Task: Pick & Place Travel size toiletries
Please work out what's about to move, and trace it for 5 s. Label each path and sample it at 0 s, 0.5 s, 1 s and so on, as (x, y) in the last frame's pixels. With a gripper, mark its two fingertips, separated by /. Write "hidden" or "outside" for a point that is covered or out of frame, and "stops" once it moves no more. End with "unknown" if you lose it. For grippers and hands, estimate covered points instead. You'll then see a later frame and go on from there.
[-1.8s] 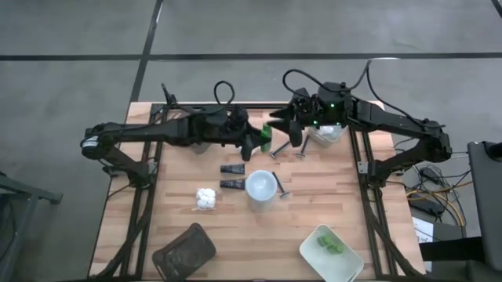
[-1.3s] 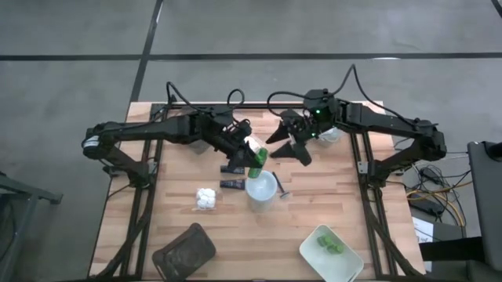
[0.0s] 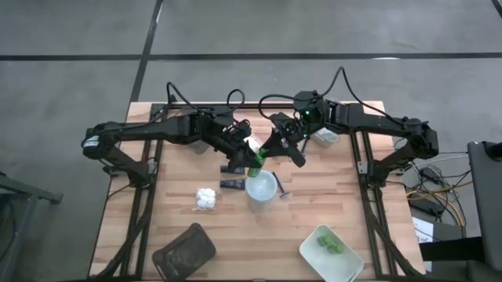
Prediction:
small green bottle: (257, 163) (261, 161) (287, 166) (313, 170) (328, 183) (336, 210) (342, 233) (361, 254) (359, 260) (355, 264) (352, 261)
robot's right gripper: (263, 155)/(262, 152) (269, 155)/(267, 151) (293, 158)/(291, 154) (322, 161)/(319, 157) (334, 176)/(330, 172) (340, 205)/(336, 201) (342, 226)/(340, 221) (366, 255)/(362, 249) (366, 263)/(362, 257) (360, 267)/(357, 261) (353, 267)/(351, 261)

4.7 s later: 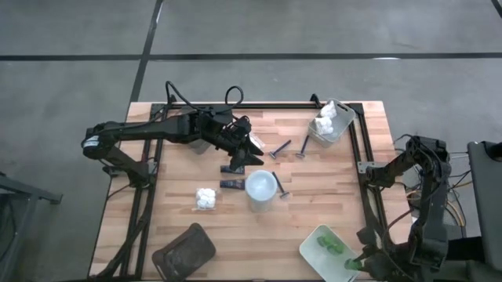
small green bottle: (354, 265) (351, 259) (349, 255) stops
robot's left gripper: (262, 152)/(263, 161) (262, 152)/(263, 161) (262, 152)/(263, 161) (262, 152)/(263, 161) (262, 152)/(263, 161) (262, 152)/(263, 161) (262, 152)/(263, 161) (262, 152)/(263, 161) (262, 152)/(263, 161) (264, 145)/(264, 157) (250, 138)/(247, 152)
robot's right gripper: (358, 269)/(355, 262) (353, 264)/(350, 258) (351, 257)/(351, 251) (351, 257)/(350, 249) (350, 261)/(348, 250) (356, 271)/(351, 256) (350, 270)/(341, 254) (327, 246)/(320, 232) (298, 200)/(296, 188) (286, 166)/(287, 158) (284, 123)/(285, 120)

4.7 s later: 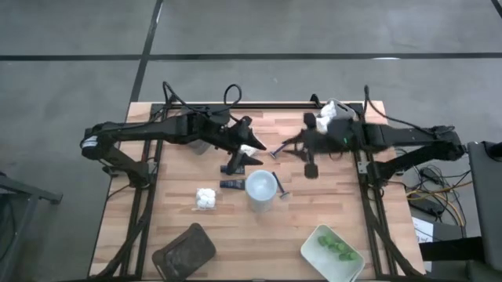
robot's left gripper: (264, 146)/(261, 159) (233, 132)/(231, 147) (193, 135)/(193, 149) (183, 141)/(182, 155) (186, 143)/(183, 156) (187, 144)/(184, 156) (186, 138)/(184, 149) (184, 132)/(183, 140) (188, 132)/(188, 140) (194, 134)/(195, 141) (200, 140)/(204, 149)
robot's right gripper: (283, 150)/(283, 144) (285, 120)/(285, 117) (281, 121)/(281, 117) (275, 125)/(276, 120) (274, 123)/(275, 116) (274, 120)/(277, 112) (286, 120)/(288, 111) (312, 130)/(313, 122) (316, 146)/(316, 141) (314, 159)/(313, 154) (313, 159)/(313, 156)

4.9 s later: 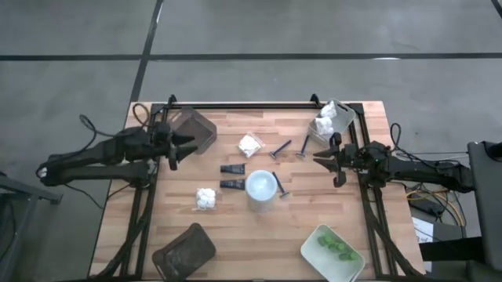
bag of cotton balls: (206, 198) (206, 198) (206, 198) (206, 198) (206, 198) (206, 199) (208, 198) (214, 184) (219, 167) (233, 142) (249, 128)
robot's left gripper: (199, 140)/(202, 148) (210, 153)/(211, 165) (214, 174)/(213, 184) (214, 181)/(212, 191) (213, 186)/(211, 195) (212, 189)/(212, 192) (217, 189)/(217, 189) (221, 176)/(221, 176) (222, 155)/(222, 155) (234, 132)/(234, 132) (250, 120)/(250, 120)

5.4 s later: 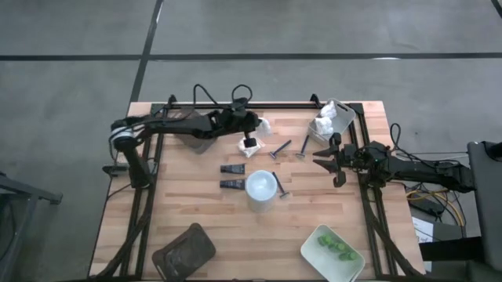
bag of cotton balls: (262, 127) (275, 125) (274, 127) stops
robot's left gripper: (261, 118)/(261, 119) (275, 117)/(275, 118) (275, 116)/(275, 118) (272, 115)/(273, 120) (260, 110)/(262, 115) (238, 119)/(239, 124) (229, 147)/(230, 152) (226, 152)/(227, 159) (229, 153)/(230, 162) (235, 158)/(237, 167) (233, 163)/(235, 171)

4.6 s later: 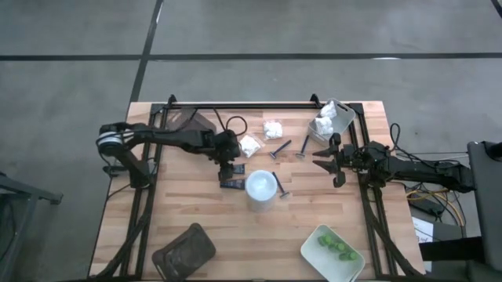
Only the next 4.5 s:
dark toiletry tube: (233, 168) (232, 168) (232, 167) (235, 162) (231, 145) (232, 137) (234, 133) (235, 127) (238, 124) (239, 124)
robot's left gripper: (235, 159)/(236, 168) (233, 163)/(235, 171) (234, 164)/(234, 168) (236, 159)/(237, 163) (231, 142)/(232, 147) (231, 134)/(233, 139) (233, 130)/(234, 135) (234, 123)/(235, 128) (237, 119)/(238, 124) (237, 121)/(239, 126)
robot's right gripper: (312, 161)/(312, 155) (312, 162)/(312, 154) (312, 162)/(312, 153) (312, 161)/(312, 154) (312, 160)/(312, 156) (312, 159)/(312, 157) (314, 144)/(314, 143) (305, 137)/(305, 136) (270, 126)/(271, 125) (249, 129)/(251, 128)

